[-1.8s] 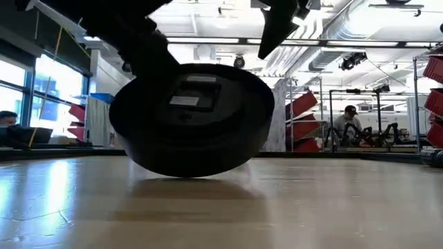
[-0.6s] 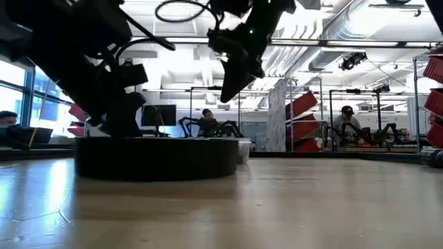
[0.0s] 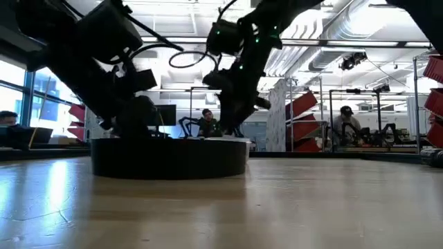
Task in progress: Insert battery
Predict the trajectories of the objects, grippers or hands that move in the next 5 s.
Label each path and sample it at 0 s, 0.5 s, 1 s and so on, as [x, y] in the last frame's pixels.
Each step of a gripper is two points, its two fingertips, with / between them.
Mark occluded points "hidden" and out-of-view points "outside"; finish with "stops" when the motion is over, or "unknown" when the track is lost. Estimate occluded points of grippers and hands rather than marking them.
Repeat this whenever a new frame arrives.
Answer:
small cylindrical battery: hidden hidden hidden hidden hidden hidden [212, 119] [187, 120] hidden hidden hidden
clear plastic battery tub: [225, 151] [226, 151] [233, 151] [238, 151] stops
left gripper: [144, 147]/[136, 148] [161, 123]/[156, 124] [167, 75]/[161, 83] [166, 81]/[160, 88] [167, 82]/[160, 89] [161, 89]/[155, 95] [141, 110]/[138, 113] [126, 130]/[123, 132] [120, 140]/[117, 140] [119, 140]/[117, 140] [116, 144]/[111, 147]
right gripper: [224, 133]/[229, 134] [227, 145]/[235, 145] [240, 147]/[249, 147] [236, 142]/[243, 143] [238, 151]/[248, 151] [235, 147]/[242, 147] [214, 123]/[220, 124] [191, 127]/[197, 128] [181, 134]/[187, 135] [180, 130]/[185, 131] [183, 130]/[188, 132]

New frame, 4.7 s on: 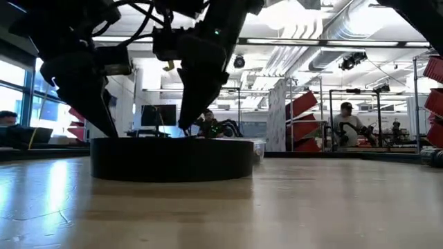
round black wall clock: [172, 159] [172, 159] [172, 159] [172, 159] [174, 159] [177, 159] [180, 159] stops
left gripper: [119, 140]/[116, 140] [113, 148]/[108, 151] [107, 156]/[99, 161] [104, 161]/[95, 167] [105, 161]/[96, 167] [106, 160]/[98, 166] [109, 157]/[102, 161] [118, 139]/[113, 142] [137, 100]/[133, 104] [157, 103]/[150, 110] [175, 141]/[156, 149]
right gripper: [179, 128]/[185, 130] [185, 131]/[191, 133] [190, 135]/[197, 136] [192, 138]/[198, 139] [186, 140]/[192, 141] [181, 136]/[186, 137] [178, 108]/[183, 109] [170, 91]/[175, 94] [159, 99]/[166, 103] [205, 81]/[212, 88] [264, 67]/[272, 78]

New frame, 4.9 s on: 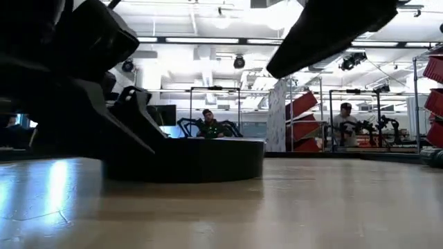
round black wall clock: [183, 160] [177, 143] [172, 127] [176, 112] [182, 96] [166, 73] [133, 79] [93, 105] [43, 111] [37, 131] [40, 131]
left gripper: [174, 146]/[155, 154] [176, 120]/[160, 129] [178, 95]/[164, 105] [181, 73]/[168, 84] [176, 52]/[162, 63] [147, 24]/[132, 38] outside outside outside outside outside
right gripper: [267, 69]/[276, 78] [249, 61]/[257, 76] [231, 52]/[239, 74] [217, 62]/[218, 94] [205, 75]/[195, 116] [184, 52]/[167, 77] [150, 59]/[133, 59] [120, 100]/[110, 82] [83, 117]/[75, 92] [77, 143]/[66, 111] [89, 141]/[70, 112]

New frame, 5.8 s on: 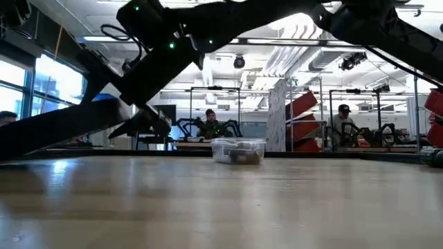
round black wall clock: [45, 131] [42, 133] [39, 135] [35, 138] [30, 142] [25, 146] [22, 151] [20, 155] [23, 155] stops
right gripper: [109, 138]/[75, 113] [104, 143]/[72, 115] [99, 147]/[69, 117] [99, 150]/[65, 118] [101, 152]/[60, 120] [102, 154]/[55, 121] [109, 149]/[51, 134] [119, 140]/[54, 140] [142, 116]/[88, 121] [195, 86]/[154, 90] [291, 44]/[269, 40]

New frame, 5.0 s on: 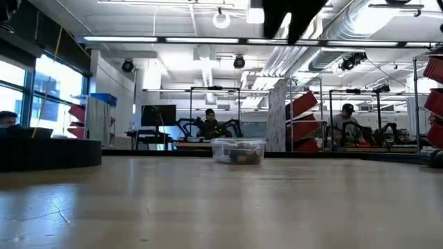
black flashlight with wrist strap: [437, 158] [437, 158] [439, 158] [440, 159] [438, 160] [423, 160] [421, 159] [408, 159] [369, 156] [349, 142] [335, 127]
left gripper: outside [126, 1]/[114, 0] [130, 1]/[119, 0] [134, 0]/[124, 0] [141, 0]/[133, 0] [162, 3]/[155, 0] [171, 8]/[168, 2] [165, 3]/[160, 0] [164, 3]/[159, 0] [201, 23]/[202, 25] [249, 47]/[256, 57]
right gripper: [291, 44]/[269, 40] [417, 94]/[413, 89] [413, 121]/[423, 117] [410, 148]/[434, 145] [400, 168]/[441, 168] [371, 158]/[433, 166] [382, 158]/[440, 165] [373, 163]/[417, 164] [349, 164]/[373, 163] [343, 150]/[361, 152] [341, 132]/[358, 139]

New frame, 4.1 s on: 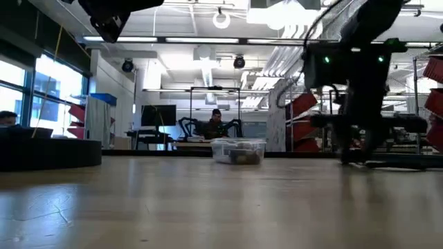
black flashlight with wrist strap: [361, 155] [346, 139] [332, 124] [318, 108] [308, 93] [305, 93] [299, 90] hidden hidden hidden hidden
left gripper: [163, 3]/[159, 0] [211, 27]/[213, 32] [258, 52]/[266, 63] [299, 75]/[312, 93] [308, 90]/[320, 112] [299, 95]/[314, 120] [296, 89]/[310, 113] [287, 37]/[301, 53] [273, 0]/[285, 7] [262, 0]/[271, 3] [260, 0]/[270, 4]
right gripper: [345, 165]/[364, 163] [343, 147]/[361, 150] [341, 129]/[357, 136] [336, 112]/[351, 123] [323, 102]/[335, 113] [311, 102]/[324, 112] [343, 59]/[354, 84] outside outside outside outside

